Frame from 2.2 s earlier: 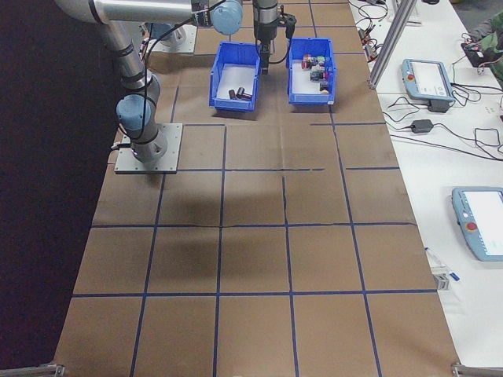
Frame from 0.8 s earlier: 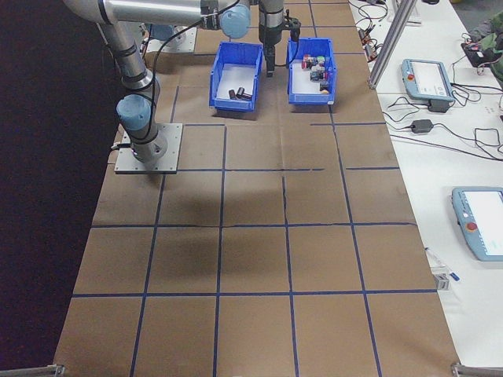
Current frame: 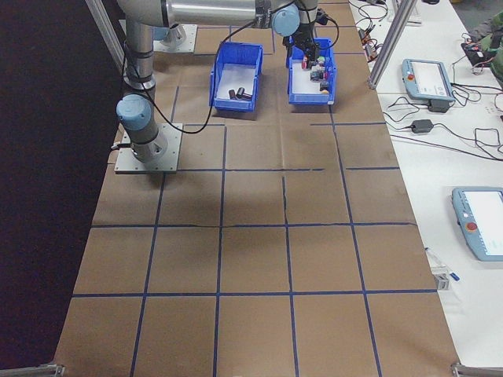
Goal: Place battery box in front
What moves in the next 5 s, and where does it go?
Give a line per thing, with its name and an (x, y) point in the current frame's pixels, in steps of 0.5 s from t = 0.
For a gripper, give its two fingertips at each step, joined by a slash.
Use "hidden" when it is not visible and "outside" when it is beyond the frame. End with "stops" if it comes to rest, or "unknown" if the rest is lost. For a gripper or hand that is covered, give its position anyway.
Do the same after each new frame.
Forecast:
blue bin with dark cylindrical batteries: (235, 76) (235, 76) (235, 76) (235, 76) (235, 77) (234, 77) (236, 75) (240, 72) (255, 62) (275, 53) (292, 56)
blue bin with colored push buttons: (311, 71) (311, 71) (311, 71) (311, 71) (311, 71) (311, 71) (316, 71) (325, 71) (341, 93) (341, 116) (323, 127)
right gripper: (289, 56)/(312, 60) (286, 54)/(308, 57) (282, 53)/(305, 54) (278, 52)/(301, 51) (282, 54)/(297, 54) (285, 57)/(294, 57) (291, 58)/(297, 58) (300, 57)/(305, 57) (316, 78)/(322, 78) (316, 99)/(322, 99) (297, 109)/(303, 109)
left gripper: outside outside outside (202, 55)/(221, 55) (207, 59)/(220, 59) (212, 62)/(220, 62) (216, 61)/(221, 61) (219, 58)/(225, 58) (232, 47)/(238, 47) (251, 36)/(256, 36) (267, 38)/(273, 38)

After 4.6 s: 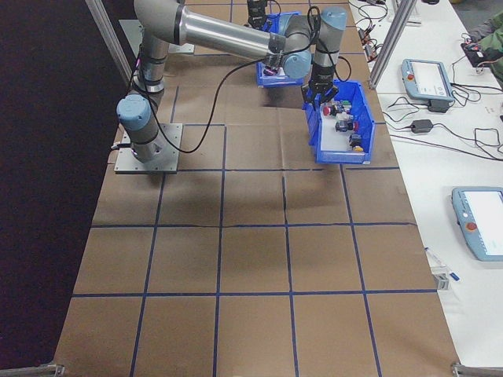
blue bin with dark cylindrical batteries: (281, 51) (295, 58) (309, 64) (310, 68) (311, 71) stops
blue bin with colored push buttons: (340, 122) (318, 128) (297, 134) (293, 135) (288, 135) (282, 135) (265, 131) (256, 119) (250, 104) (244, 89) (241, 85)
right gripper: (315, 104)/(321, 104) (291, 111)/(297, 111) (269, 117)/(275, 117) (264, 118)/(271, 118) (260, 120)/(266, 120) (254, 120)/(260, 120) (238, 116)/(243, 116) (230, 104)/(235, 104) (224, 90)/(230, 90) (219, 76)/(224, 76) (216, 72)/(224, 72)
left gripper: (255, 33)/(261, 33) (271, 40)/(277, 40) (285, 47)/(291, 47) (285, 50)/(295, 50) (284, 54)/(299, 53) (283, 56)/(302, 54) (278, 39)/(299, 37) outside outside outside outside

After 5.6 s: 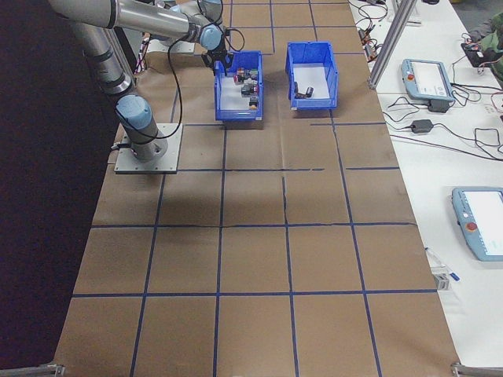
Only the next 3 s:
right gripper: (213, 71)/(225, 71) (231, 71)/(236, 68) (249, 71)/(247, 65) (266, 71)/(258, 62) (268, 70)/(263, 63) (270, 70)/(268, 64) (271, 70)/(271, 65)

